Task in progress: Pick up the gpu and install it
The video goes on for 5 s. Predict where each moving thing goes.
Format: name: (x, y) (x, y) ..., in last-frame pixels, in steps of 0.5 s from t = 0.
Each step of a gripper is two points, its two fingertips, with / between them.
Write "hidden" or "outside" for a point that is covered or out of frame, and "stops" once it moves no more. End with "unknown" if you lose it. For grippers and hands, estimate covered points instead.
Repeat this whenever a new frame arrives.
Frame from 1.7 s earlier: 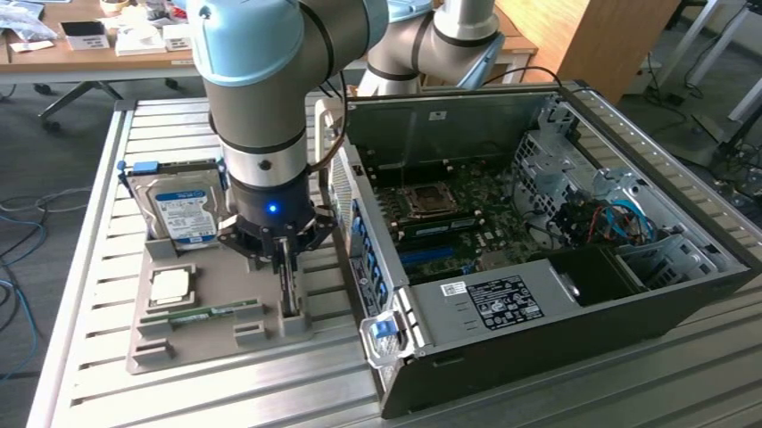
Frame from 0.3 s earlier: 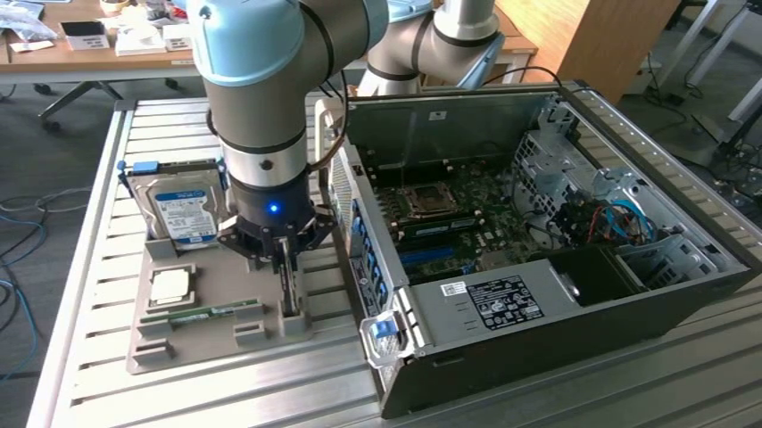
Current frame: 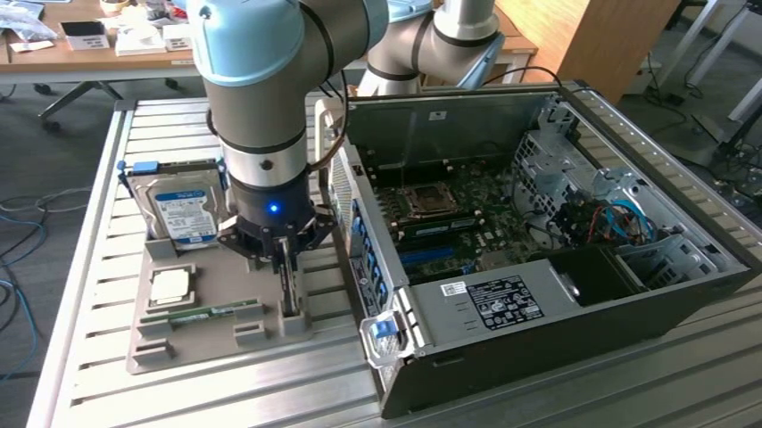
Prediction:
graphics card: (287, 269) (286, 263) (285, 251) (283, 239) (282, 231) (281, 222) (281, 215) (280, 209) (280, 203) (279, 197) (278, 193)
gripper: (293, 263)/(279, 265) (293, 262)/(279, 264) (291, 245)/(276, 247) (290, 236)/(275, 239) (289, 229)/(274, 231) (288, 221)/(272, 223) (287, 214)/(271, 216) (286, 207)/(270, 209) (285, 201)/(269, 203) (285, 196)/(269, 198) (284, 193)/(268, 195)

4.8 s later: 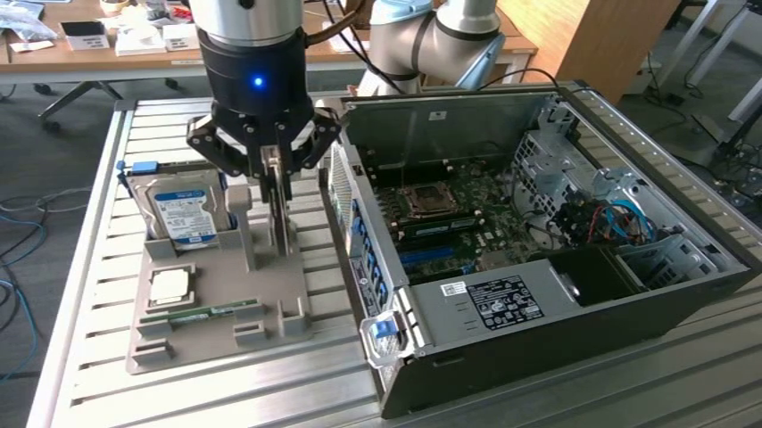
graphics card: (279, 194) (278, 193) (277, 191) (277, 184) (276, 177) (275, 169) (275, 163) (274, 158) (274, 157) (276, 156) (281, 155)
gripper: (285, 194)/(268, 196) (284, 192)/(268, 194) (284, 192)/(268, 194) (284, 189)/(267, 191) (283, 182)/(266, 184) (282, 173)/(265, 175) (281, 167)/(264, 169) (281, 163)/(263, 164) stops

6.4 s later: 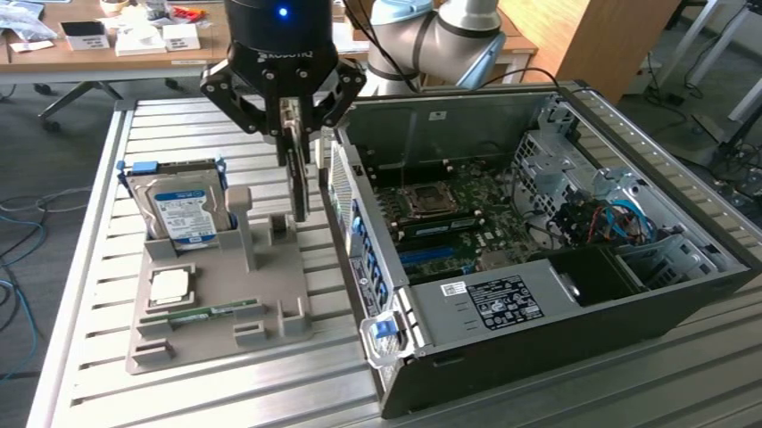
graphics card: (296, 153) (307, 151) (319, 150) (331, 149) (341, 147) (351, 146) (361, 145) (371, 144) (380, 143) (389, 142) (398, 141)
gripper: (300, 158)/(283, 160) (310, 157)/(293, 158) (321, 155)/(304, 157) (332, 154)/(315, 156) (342, 153)/(326, 154) (352, 151)/(336, 153) (362, 150)/(345, 152) (371, 149)/(355, 150) (381, 147)/(365, 149) (390, 146)/(374, 148) (399, 145)/(383, 147)

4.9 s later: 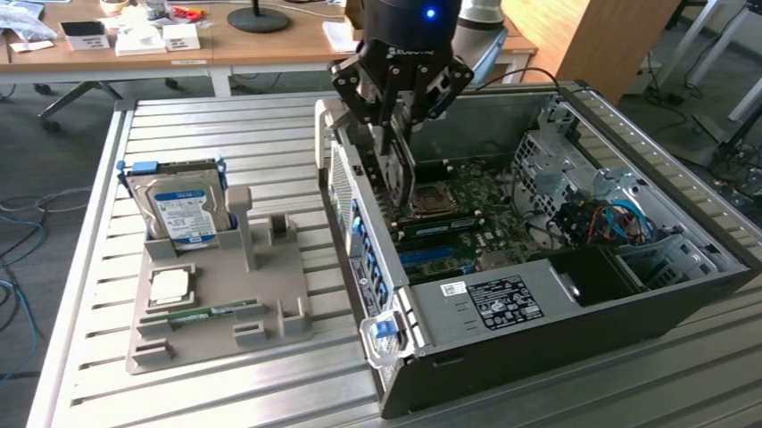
graphics card: (396, 141) (405, 141) (414, 140) (424, 139) (430, 139) (436, 138) (442, 137) (448, 137) (453, 136) (458, 136) (461, 135)
gripper: (397, 145)/(382, 147) (406, 144)/(391, 146) (416, 143)/(400, 144) (426, 142)/(411, 143) (435, 141)/(420, 142) (443, 139)/(428, 141) (449, 139)/(434, 140) (453, 138)/(438, 140) (458, 138)/(444, 139) (464, 137)/(450, 138) (467, 136)/(453, 138)

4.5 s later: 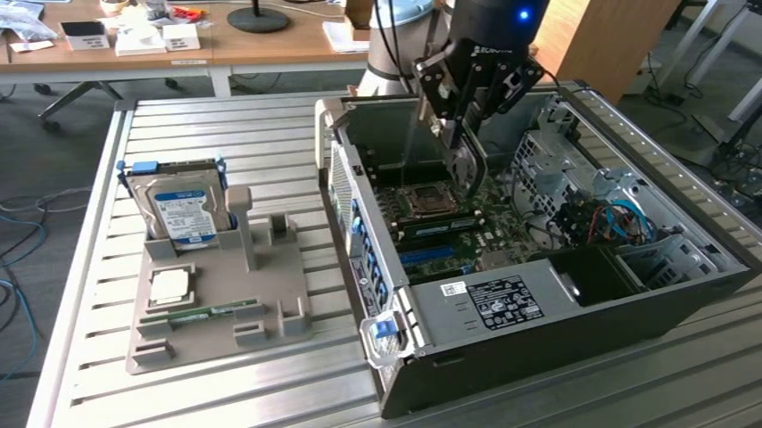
graphics card: (458, 136) (461, 135) (464, 134) (466, 134) (469, 133) (477, 132) (484, 132) (492, 131) stops
gripper: (464, 137)/(450, 138) (467, 136)/(453, 138) (467, 136)/(453, 138) (468, 136)/(454, 138) (474, 135)/(460, 137) (483, 134)/(469, 136) (492, 133)/(479, 135) (500, 132)/(486, 134) stops

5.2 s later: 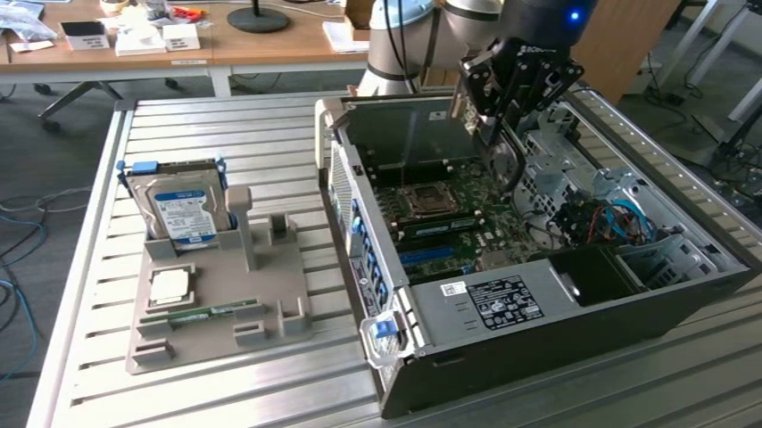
graphics card: (495, 131) (503, 130) (510, 130) (517, 129) (524, 128) (528, 127) (533, 126) (536, 126) (540, 126) stops
gripper: (503, 132)/(489, 133) (511, 131)/(498, 132) (519, 130)/(506, 131) (527, 128)/(514, 130) (534, 128)/(521, 129) (540, 127)/(527, 128) (544, 126)/(532, 127) (549, 125)/(536, 127) (553, 125)/(540, 126) stops

